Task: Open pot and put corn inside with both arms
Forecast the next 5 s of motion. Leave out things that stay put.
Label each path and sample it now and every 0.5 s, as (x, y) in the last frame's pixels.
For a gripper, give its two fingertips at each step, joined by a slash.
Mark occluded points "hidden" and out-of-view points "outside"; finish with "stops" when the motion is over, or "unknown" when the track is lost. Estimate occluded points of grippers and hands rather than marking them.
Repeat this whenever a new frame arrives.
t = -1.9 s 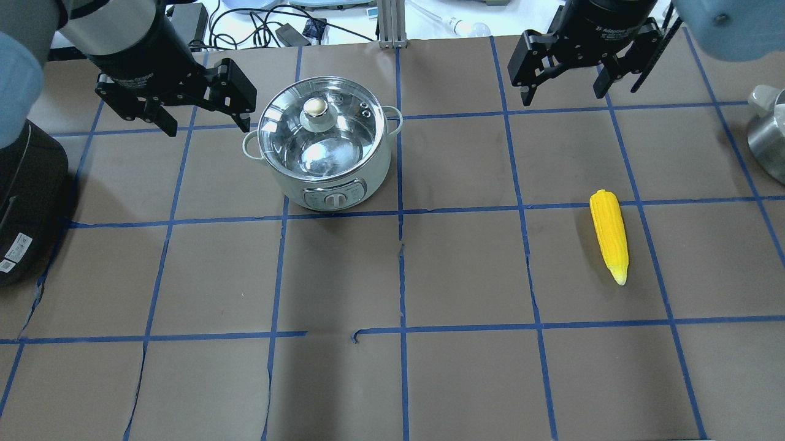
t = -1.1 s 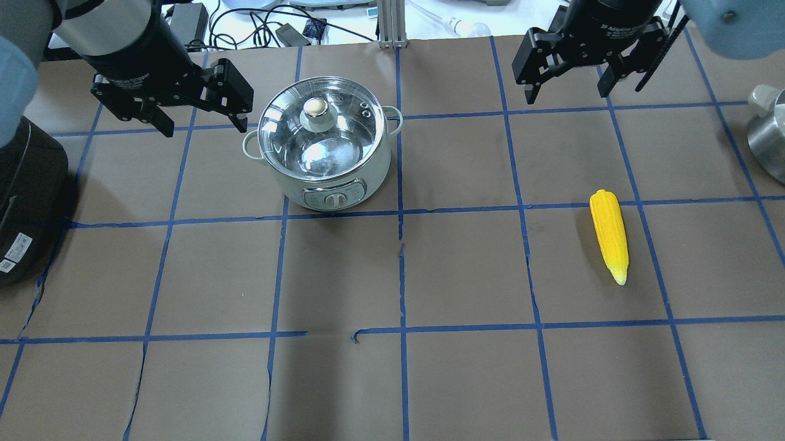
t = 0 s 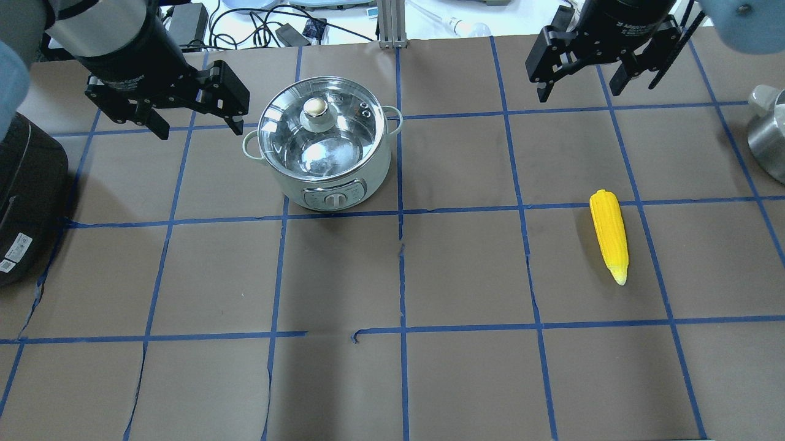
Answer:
glass pot lid: (321, 126) (321, 126) (321, 126) (321, 126) (321, 126) (321, 126) (321, 126) (321, 126) (317, 110) (266, 91) (182, 119)
robot's left gripper: (170, 134)/(238, 129) (170, 136)/(238, 131) (170, 137)/(237, 131) (179, 129)/(244, 123) (199, 105)/(259, 98) (259, 99)/(310, 91) (286, 105)/(332, 98) (297, 113)/(339, 107) (303, 101)/(328, 97) (250, 71)/(277, 68) (159, 98)/(183, 99)
robot's right gripper: (544, 97)/(610, 91) (563, 106)/(628, 103) (564, 103)/(630, 100) (544, 108)/(610, 102) (546, 111)/(610, 103) (579, 132)/(634, 129) (580, 188)/(627, 186) (578, 210)/(622, 208) (584, 220)/(627, 215) (589, 225)/(628, 221) (592, 221)/(610, 219)

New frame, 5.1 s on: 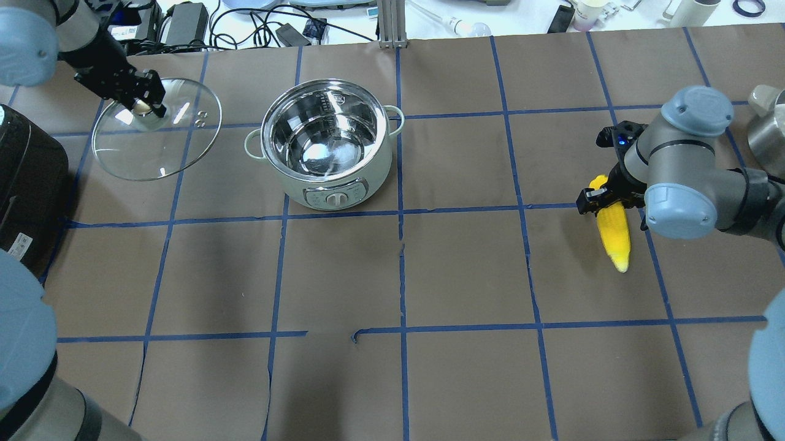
glass pot lid: (157, 129) (161, 180) (174, 206) stops
yellow corn cob: (611, 223) (584, 159) (499, 107) (416, 92) (372, 103) (328, 114) (321, 125) (321, 136) stops
robot's left gripper: (139, 112)/(162, 113) (143, 167)/(163, 169) (159, 197)/(179, 199) (141, 177)/(178, 182) (111, 132)/(153, 137) (90, 119)/(141, 126) (138, 135)/(202, 134) (195, 144)/(262, 135) (201, 138)/(267, 131) (200, 110)/(264, 108) (189, 105)/(253, 104)
robot's right gripper: (592, 213)/(607, 212) (567, 157)/(577, 156) (486, 94)/(498, 94) (382, 73)/(394, 73) (341, 85)/(353, 86) (322, 100)/(334, 101) (313, 105)/(331, 107) (298, 102)/(342, 106) (334, 104)/(380, 104) (459, 100)/(508, 95) (533, 102)/(592, 95)

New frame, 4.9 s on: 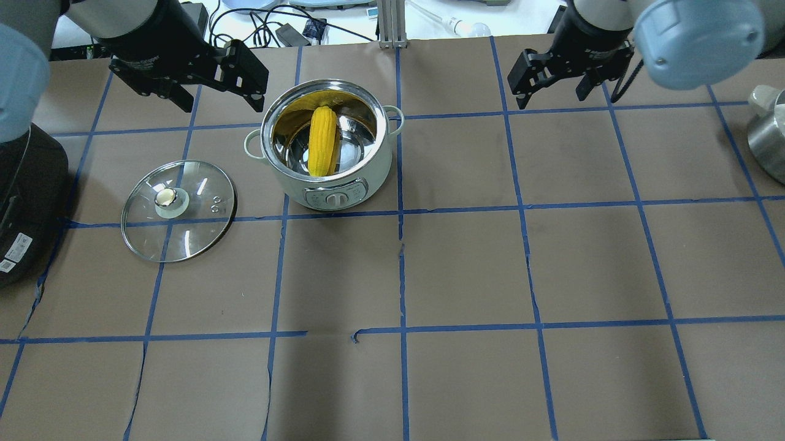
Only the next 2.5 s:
robot's right gripper: (523, 103)/(578, 96) (533, 108)/(597, 100) (538, 116)/(605, 106) (537, 116)/(604, 107) stops

